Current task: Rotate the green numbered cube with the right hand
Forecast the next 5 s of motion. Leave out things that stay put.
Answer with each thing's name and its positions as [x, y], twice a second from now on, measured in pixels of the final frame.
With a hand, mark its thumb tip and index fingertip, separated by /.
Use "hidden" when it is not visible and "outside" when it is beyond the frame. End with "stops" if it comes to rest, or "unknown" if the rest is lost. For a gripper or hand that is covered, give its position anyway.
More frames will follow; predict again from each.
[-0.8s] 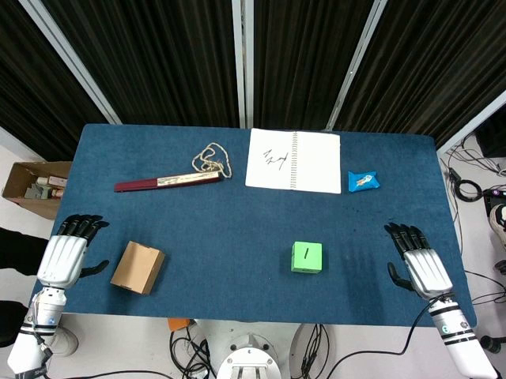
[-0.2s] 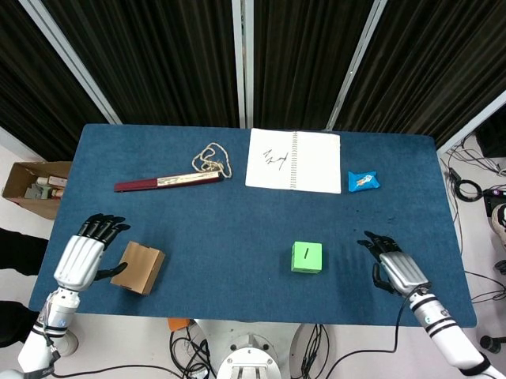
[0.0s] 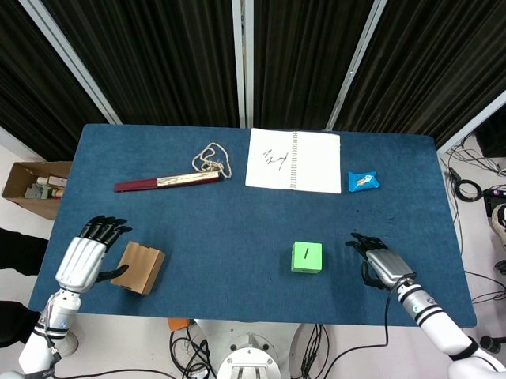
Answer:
green numbered cube: [307, 257] [307, 257] [294, 260] [282, 262] [275, 262] [273, 263] [275, 266] [278, 273] [280, 276] hidden [281, 278]
left robot hand: [128, 266]/[132, 229] [126, 267]/[130, 230] [126, 267]/[129, 230] [124, 267]/[127, 230] [123, 266]/[126, 229] [121, 267]/[125, 229] [121, 267]/[124, 230] [123, 266]/[127, 229] [124, 266]/[129, 229] [119, 264]/[123, 226] [110, 259]/[111, 221]
right robot hand: [364, 263]/[345, 244] [348, 258]/[330, 248] [321, 254]/[303, 245] [296, 253]/[277, 245] [279, 251]/[260, 245] [264, 245]/[252, 235] [253, 245]/[247, 229] [252, 258]/[244, 242] [250, 271]/[240, 255] [263, 266]/[248, 245] [288, 244]/[265, 212]

